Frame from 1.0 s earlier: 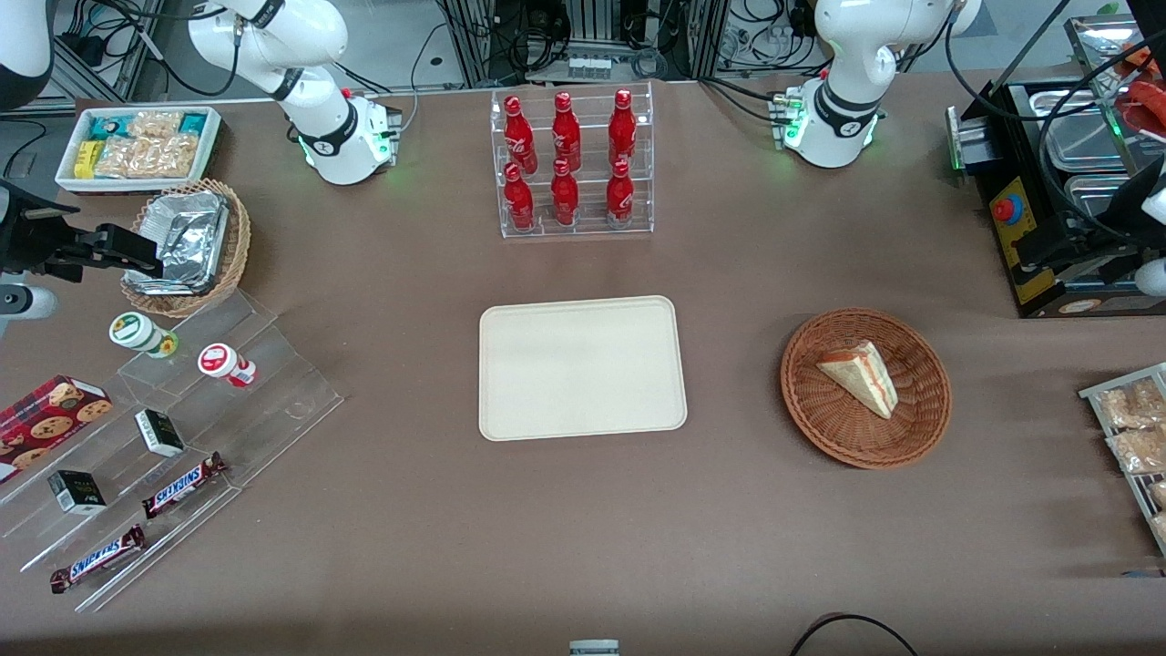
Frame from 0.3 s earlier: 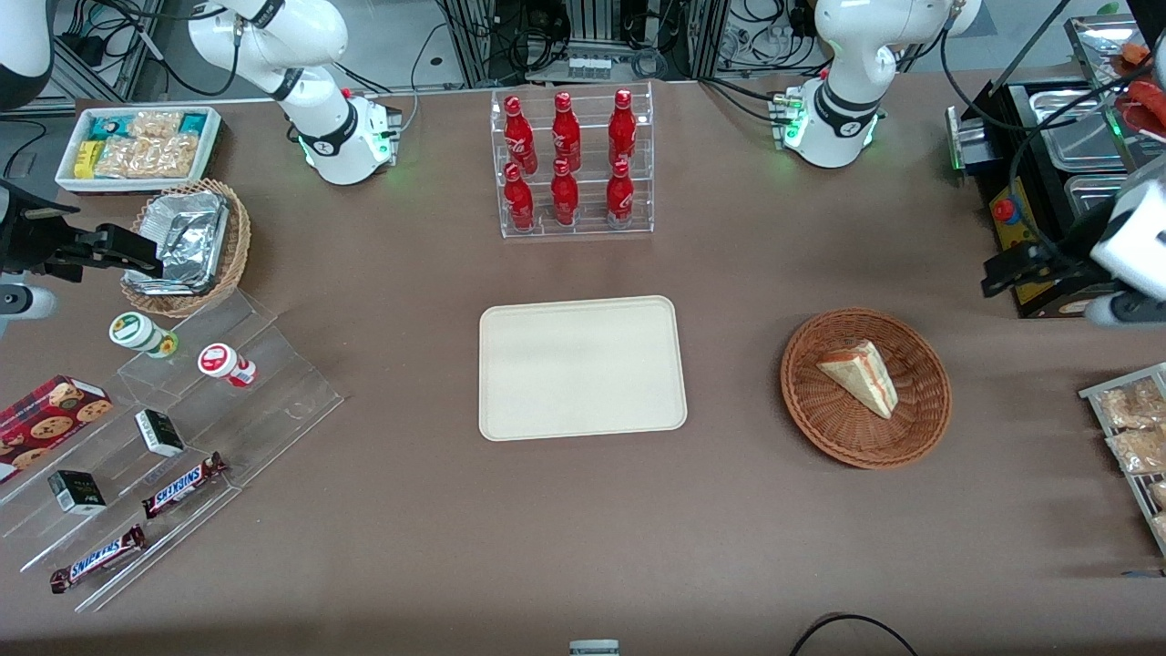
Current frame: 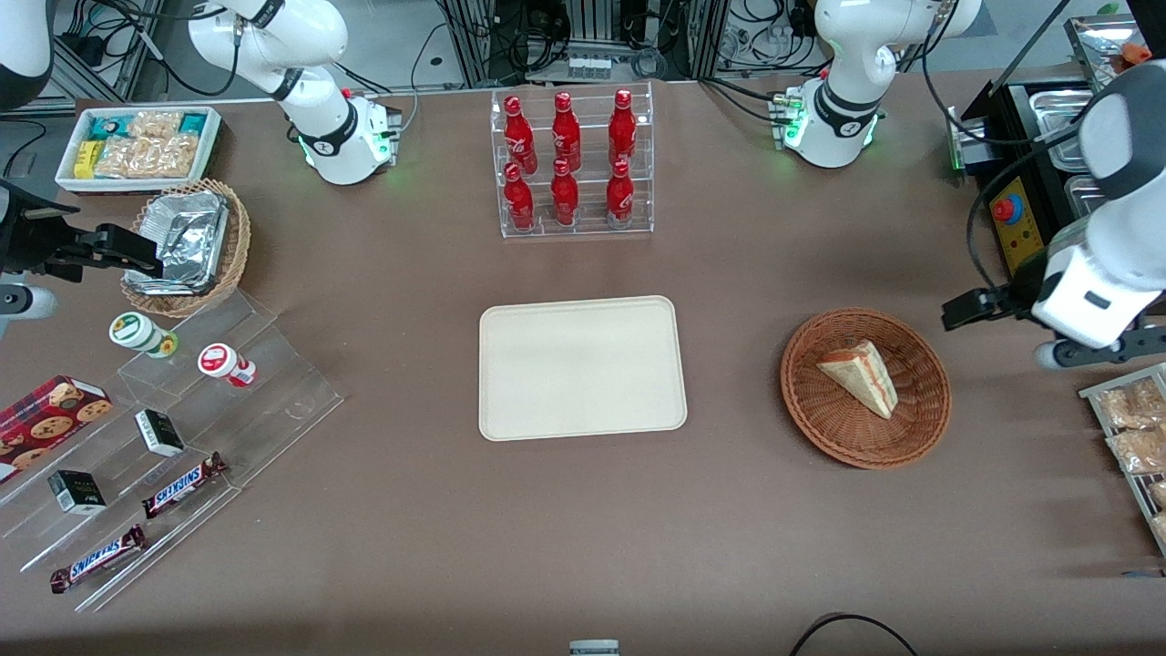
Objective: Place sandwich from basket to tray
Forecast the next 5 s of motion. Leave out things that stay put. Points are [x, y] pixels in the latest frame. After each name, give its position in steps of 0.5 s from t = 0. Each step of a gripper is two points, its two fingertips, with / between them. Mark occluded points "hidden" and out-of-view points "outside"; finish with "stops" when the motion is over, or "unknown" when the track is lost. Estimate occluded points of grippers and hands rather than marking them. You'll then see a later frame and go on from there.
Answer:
triangular sandwich: [862, 375] [862, 375] [862, 375] [862, 375] [862, 375] [862, 375] [862, 375] [861, 376] [834, 385] [807, 394] [703, 407]
gripper: [948, 324]/[1013, 313] [896, 368]/[946, 344] [868, 380]/[911, 353] [856, 377]/[896, 350] [849, 383]/[887, 356] [843, 383]/[881, 356] [842, 378]/[879, 351] [850, 373]/[866, 359] [866, 373]/[876, 366] [805, 373]/[814, 370] [690, 373]/[699, 372]

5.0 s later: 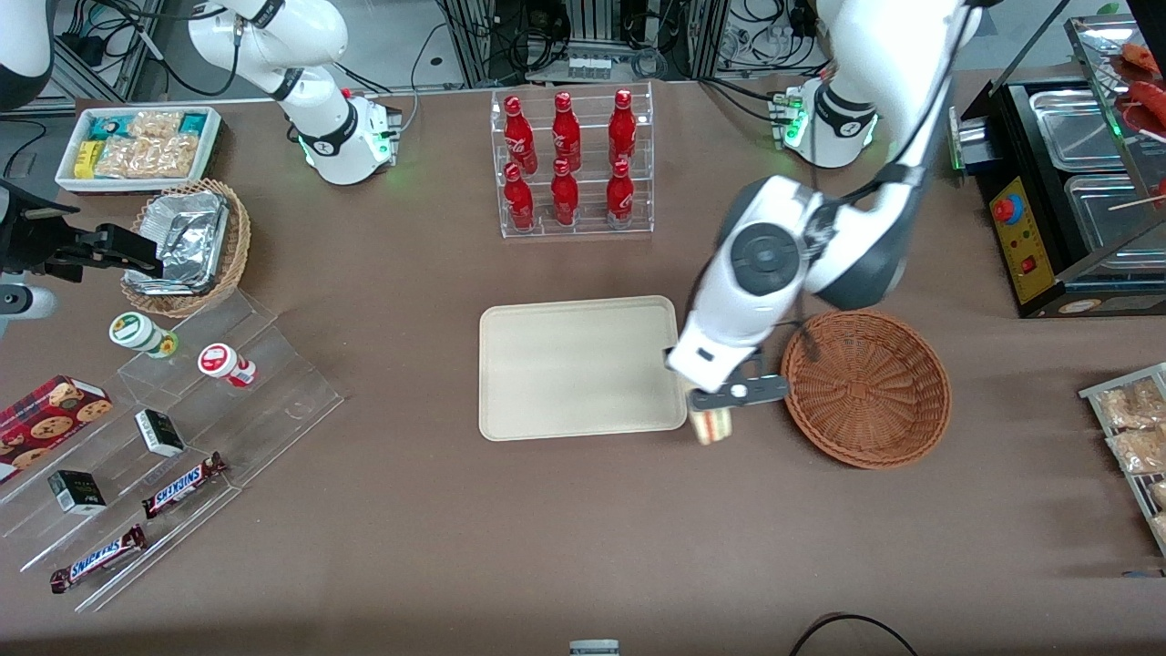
triangular sandwich: [711, 408] [632, 400] [598, 387] [593, 379] stops
gripper: [700, 373]/[709, 371] [622, 370]/[631, 369] [593, 362]/[601, 362] [584, 353]/[592, 353] [584, 353]/[594, 353] [571, 351]/[607, 353] [574, 365]/[626, 363] [670, 377]/[729, 365] [808, 360]/[873, 353] [918, 327]/[990, 329] [964, 325]/[1038, 329]

